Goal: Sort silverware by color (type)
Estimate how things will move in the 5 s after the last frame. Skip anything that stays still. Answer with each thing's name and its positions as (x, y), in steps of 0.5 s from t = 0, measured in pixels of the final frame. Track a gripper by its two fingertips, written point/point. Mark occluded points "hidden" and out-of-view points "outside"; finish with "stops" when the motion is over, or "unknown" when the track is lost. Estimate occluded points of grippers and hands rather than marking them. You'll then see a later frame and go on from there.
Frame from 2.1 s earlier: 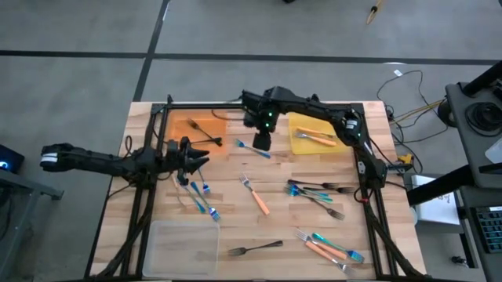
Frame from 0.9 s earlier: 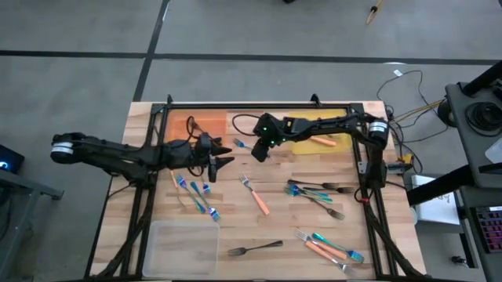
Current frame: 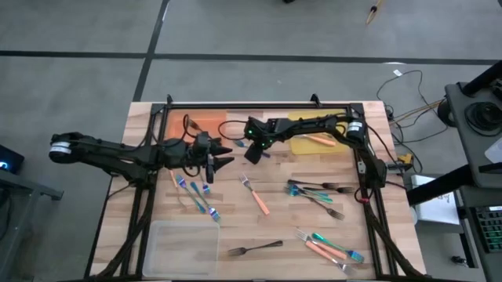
iridescent fork: (253, 149) (255, 145) (257, 140) (257, 136) (252, 129) (245, 132) (238, 141) (239, 137) (240, 133) (239, 135) (238, 137)
robot's left gripper: (233, 151)/(234, 158) (230, 148)/(231, 155) (228, 149)/(230, 156) (224, 151)/(227, 157) (221, 137)/(226, 141) (217, 131)/(221, 134) (221, 132)/(225, 135) (220, 131)/(225, 134) (218, 130)/(223, 134) (217, 128)/(223, 132) (219, 126)/(225, 130)
robot's right gripper: (254, 150)/(256, 147) (256, 150)/(257, 150) (258, 147)/(258, 147) (259, 135)/(259, 135) (253, 129)/(253, 128) (241, 133)/(241, 133) (237, 140)/(237, 140) (237, 140)/(237, 140) (239, 135)/(239, 134) (238, 134)/(239, 134) (237, 140)/(237, 140)

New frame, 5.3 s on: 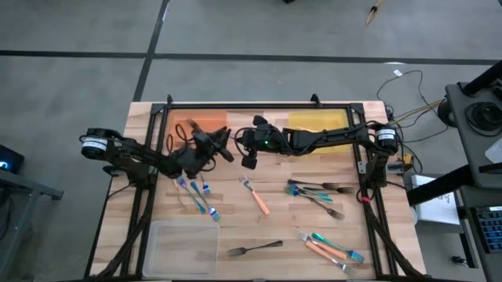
iridescent fork: (237, 139) (235, 137) (235, 137) (235, 137) (231, 136) (220, 147) (208, 194) (196, 240) hidden hidden hidden
robot's left gripper: (228, 128)/(230, 129) (222, 128)/(222, 128) (223, 130)/(223, 130) (224, 132)/(224, 132) (217, 125)/(217, 125) (211, 134)/(211, 134) (206, 180)/(206, 180) (187, 218)/(187, 218) (181, 238)/(181, 238) (189, 229)/(189, 229) (209, 193)/(213, 198)
robot's right gripper: (237, 140)/(237, 139) (239, 136)/(239, 136) (238, 135)/(238, 134) (237, 135)/(238, 132) (245, 140)/(248, 130) (267, 142)/(270, 132) (271, 145)/(274, 135) (273, 147)/(277, 138) (280, 153)/(284, 144) (283, 155)/(286, 146) (280, 151)/(284, 142)

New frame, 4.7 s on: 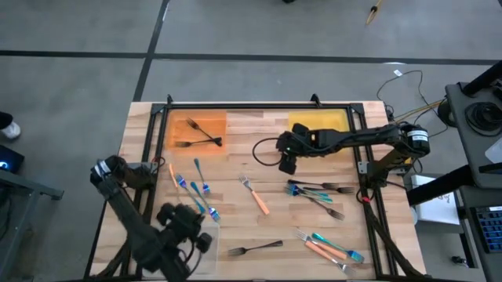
fork with peach handle: (255, 195) (255, 195) (255, 195) (255, 195) (255, 195) (255, 195) (255, 195) (261, 185) (272, 167) (282, 150) (313, 133)
robot's left gripper: (203, 214)/(205, 215) (208, 184)/(212, 190) (199, 174)/(202, 180) (195, 158)/(200, 162) (189, 153)/(194, 158) (180, 146)/(183, 152) (178, 144)/(181, 150) (178, 144)/(181, 150) (178, 143)/(181, 149) (177, 140)/(181, 146) (176, 135)/(180, 140)
robot's right gripper: (281, 153)/(284, 144) (283, 152)/(286, 142) (287, 155)/(290, 146) (272, 168)/(277, 161) (259, 182)/(265, 177) (254, 191)/(261, 184) (251, 197)/(257, 190) (254, 196)/(257, 190) (255, 188)/(256, 187) (281, 151)/(282, 150) (317, 128)/(318, 127)

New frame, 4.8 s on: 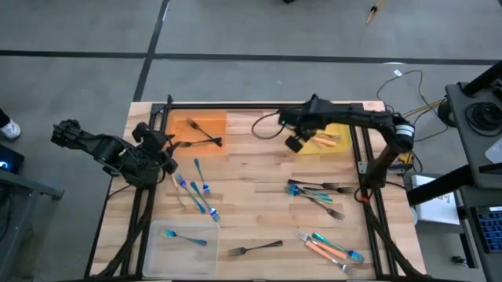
fork with peach handle: (307, 134) (322, 132) stops
robot's right gripper: (306, 134)/(306, 133) (321, 131)/(322, 130) (320, 132)/(323, 130) (307, 155)/(310, 152) (306, 177)/(309, 173) (315, 186)/(319, 180) (314, 188)/(318, 182) (312, 190)/(315, 184) (312, 185)/(315, 179) stops

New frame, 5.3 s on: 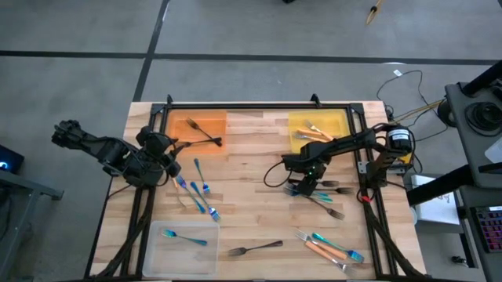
black fork: (314, 183) (312, 180) (304, 173) (263, 154) (250, 151) (240, 149) (232, 148) (224, 149) (224, 148) (217, 143) (199, 135)
black fork: (329, 190) (329, 190) (328, 200) stops
robot's left gripper: (179, 140)/(184, 146) (179, 141)/(184, 146) (180, 141)/(185, 146) (194, 148)/(199, 153) (209, 154)/(211, 159) (210, 146)/(214, 153) (211, 140)/(218, 147) (210, 138)/(214, 142) (213, 141)/(213, 141) (206, 133)/(206, 133) (196, 123)/(196, 123)
robot's right gripper: (312, 183)/(315, 177) (313, 182)/(313, 181) (303, 174)/(304, 173) (263, 155)/(264, 155) (241, 149)/(241, 149) (234, 147)/(234, 147) (221, 143)/(221, 143) (218, 145)/(218, 145) (218, 146)/(218, 145) (223, 148)/(225, 141) (238, 151)/(240, 144)

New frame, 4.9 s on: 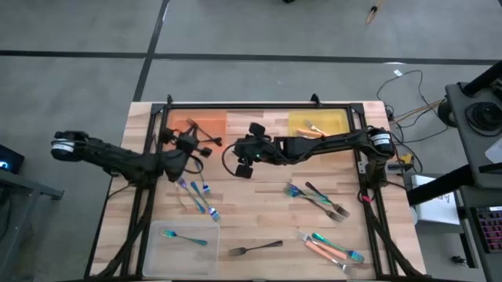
black fork: (201, 136) (191, 133) (188, 131) (186, 130) (195, 130) (202, 131) stops
robot's left gripper: (196, 124)/(196, 124) (192, 124)/(193, 125) (188, 122)/(193, 125) (182, 116)/(188, 118) (194, 115)/(200, 118) (225, 141)/(228, 146) (235, 159)/(236, 165) stops
robot's right gripper: (234, 150)/(237, 143) (257, 154)/(260, 147) (296, 150)/(300, 143) (303, 147)/(307, 141) (302, 146)/(307, 140) (308, 170)/(312, 164) (325, 192)/(330, 186) (320, 198)/(324, 193) (318, 194)/(323, 189) (315, 194)/(319, 189) (316, 190)/(318, 189)

